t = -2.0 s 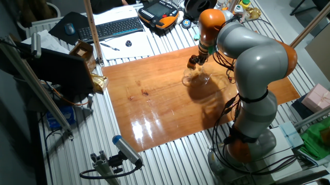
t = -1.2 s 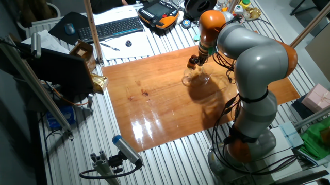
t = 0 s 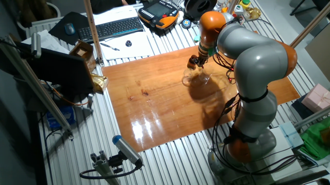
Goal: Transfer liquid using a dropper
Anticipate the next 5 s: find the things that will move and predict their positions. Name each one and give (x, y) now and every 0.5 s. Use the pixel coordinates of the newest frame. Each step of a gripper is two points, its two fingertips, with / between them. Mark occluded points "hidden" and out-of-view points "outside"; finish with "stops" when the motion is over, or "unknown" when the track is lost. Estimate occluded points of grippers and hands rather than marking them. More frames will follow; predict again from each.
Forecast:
clear plastic dropper: (202, 71) (202, 71) (202, 72) (202, 72) (202, 72) (202, 71) (202, 70) (202, 69) (202, 68) (202, 66) (201, 64)
gripper: (198, 65)/(201, 64) (198, 66)/(201, 64) (199, 66)/(201, 64) (199, 67)/(201, 65) (200, 66)/(200, 65) (200, 65)/(200, 65) (200, 64)/(200, 63) (200, 63)/(201, 63) (200, 63)/(200, 63) (199, 61)/(199, 60) (199, 57)/(199, 57)

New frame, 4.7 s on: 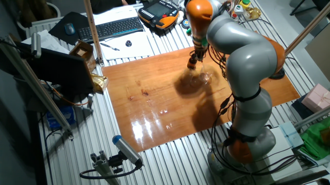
clear plastic dropper: (202, 66) (200, 63) (199, 60) (196, 60) (193, 61) (190, 64) (187, 67) (186, 69) stops
gripper: (199, 59)/(199, 59) (198, 56)/(198, 56) (196, 55)/(196, 55) (193, 54)/(193, 54) (190, 56)/(190, 56) (187, 59)/(188, 58) (186, 62)/(186, 61) (184, 64)/(185, 64) stops

